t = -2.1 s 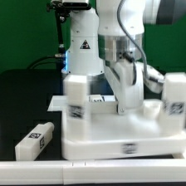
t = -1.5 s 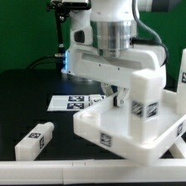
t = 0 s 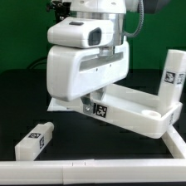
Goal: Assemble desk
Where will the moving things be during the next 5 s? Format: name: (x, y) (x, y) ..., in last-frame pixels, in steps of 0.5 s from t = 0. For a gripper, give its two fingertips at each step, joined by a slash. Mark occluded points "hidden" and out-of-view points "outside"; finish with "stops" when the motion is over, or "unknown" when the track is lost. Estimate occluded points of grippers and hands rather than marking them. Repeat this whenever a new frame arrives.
white desk top with two legs: (124, 103) (107, 103) (97, 105) (106, 118) (114, 127) (116, 130) (119, 134) (113, 135) stops
gripper: (92, 111)/(93, 110) (84, 115)/(85, 114) (87, 125)/(87, 124) (98, 139)/(98, 137) (102, 147)/(102, 146) (101, 149)/(101, 147) (108, 155)/(108, 153) (107, 162)/(106, 150) (110, 131)/(111, 116) (101, 122)/(117, 110) (96, 92)/(121, 87)

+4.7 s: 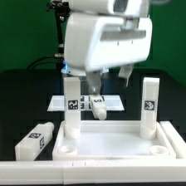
white desk leg: (98, 106) (98, 106) (98, 106) (98, 106) (98, 106) (98, 106) (98, 106) (95, 105) (73, 93) (51, 95) (39, 99)
gripper: (98, 91)/(119, 85) (96, 91)/(121, 87) (94, 59)/(118, 57) (91, 64)/(116, 62) (89, 79)/(114, 76) (85, 98)/(109, 96) (85, 113)/(109, 111) (92, 113)/(103, 112) (72, 93)/(78, 91) (68, 96)/(70, 92) (56, 101)/(55, 96)

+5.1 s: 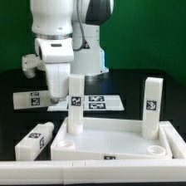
white desk leg: (38, 100) (28, 107) (28, 111) stops
gripper: (54, 101)/(53, 96) (45, 107)/(41, 101) (46, 110)/(38, 99) (35, 100)/(31, 87) (26, 100)/(33, 86) (7, 100)/(30, 89) (3, 101)/(30, 95) (7, 106)/(32, 108) (6, 100)/(29, 103) (5, 100)/(27, 104) (6, 100)/(21, 108)

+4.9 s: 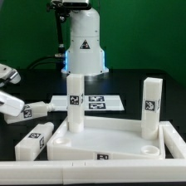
white desk leg: (28, 112) (28, 112) (28, 112) (28, 112) (40, 113) (43, 113) stops
gripper: (5, 100)/(21, 108) (7, 102)/(20, 111) (1, 105)/(13, 114) (1, 106)/(13, 115) (6, 110)/(8, 111) outside (1, 91)/(6, 93) (4, 92)/(23, 90) (9, 103)/(35, 91) (8, 107)/(35, 96) (25, 114)/(50, 106)

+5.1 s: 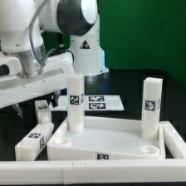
white desk leg: (43, 113) (41, 113) (39, 109) (37, 104) (35, 103) (34, 105) (34, 106) stops
gripper: (26, 115)/(52, 107) (27, 118)/(52, 110) (36, 110)/(44, 106) (35, 108)/(40, 103) (34, 106)/(33, 101) (42, 107)/(34, 103) (38, 106)/(27, 101) (34, 105)/(28, 92) (25, 106)/(31, 92) (10, 102)/(32, 91) (6, 101)/(33, 94)

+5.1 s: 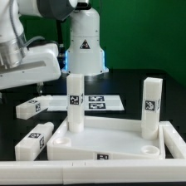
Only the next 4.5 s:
white desk leg: (34, 107) (34, 107) (34, 107) (34, 107) (34, 105) (34, 104) (34, 102) (25, 91) (20, 89) (19, 86)
gripper: (7, 101)/(35, 95) (16, 105)/(41, 105) (7, 101)/(30, 101) (11, 102)/(31, 105) (15, 105)/(33, 108) (19, 107)/(35, 111) (22, 105)/(30, 107) (12, 89)/(21, 89) (8, 72)/(21, 70) (16, 65)/(29, 64)

